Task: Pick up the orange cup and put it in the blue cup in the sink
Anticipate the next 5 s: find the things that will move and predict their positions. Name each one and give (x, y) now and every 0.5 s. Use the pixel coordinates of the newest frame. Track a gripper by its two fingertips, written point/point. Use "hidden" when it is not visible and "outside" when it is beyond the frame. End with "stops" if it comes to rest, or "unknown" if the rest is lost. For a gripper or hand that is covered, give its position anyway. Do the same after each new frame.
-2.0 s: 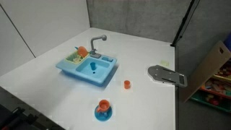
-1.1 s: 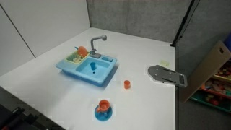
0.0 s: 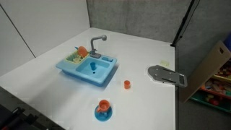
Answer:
gripper: outside outside (65, 2)/outside (88, 20)/(82, 16) (95, 24)/(89, 19) (96, 24)/(90, 19) (108, 26)/(101, 20) (122, 39)/(113, 33) (129, 49)/(119, 43) (130, 55)/(120, 49) (129, 58)/(119, 51)

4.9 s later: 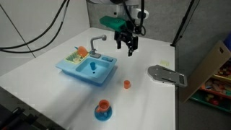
gripper: (130, 56)/(120, 49) (130, 65)/(119, 58) (132, 74)/(122, 67) (133, 80)/(123, 73) (132, 83)/(122, 76) (132, 82)/(122, 76) (132, 83)/(122, 77) (133, 86)/(123, 80) (133, 87)/(123, 81) (132, 87)/(123, 82) (130, 87)/(126, 84)

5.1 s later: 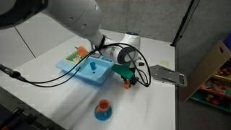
small orange cup: (127, 84) (128, 77) (127, 70) (120, 67) (116, 68) (113, 67) (107, 63) (100, 59) (94, 57) (90, 56) (89, 56)
gripper: (130, 87)/(126, 84) (133, 80)/(128, 78) (131, 72)/(126, 69) (122, 70)/(117, 67) (119, 70)/(114, 68) (118, 70)/(112, 68) (110, 65)/(105, 64) (103, 61)/(98, 60) (97, 59)/(92, 58) (94, 58)/(88, 57) (92, 57)/(86, 57)

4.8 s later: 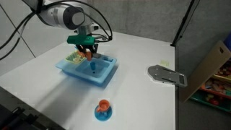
small orange cup: (89, 56) (88, 56) (89, 57) (91, 58) (92, 59) (92, 60) (93, 60) (93, 60) stops
gripper: (92, 57)/(87, 57) (91, 58)/(86, 57) (93, 58)/(88, 58) (95, 59)/(90, 59) (96, 60)/(91, 59) (96, 60)/(91, 60) (96, 61)/(91, 60) (96, 62)/(91, 61) (95, 62)/(90, 61) stops

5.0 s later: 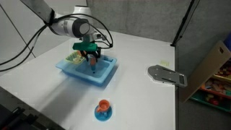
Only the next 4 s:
gripper: (97, 62)/(88, 61) (98, 61)/(87, 60) (100, 58)/(88, 57) (97, 57)/(85, 55) (92, 53)/(79, 50) (87, 43)/(72, 41) (79, 34)/(62, 32) (70, 24)/(51, 22) (58, 20)/(37, 16)

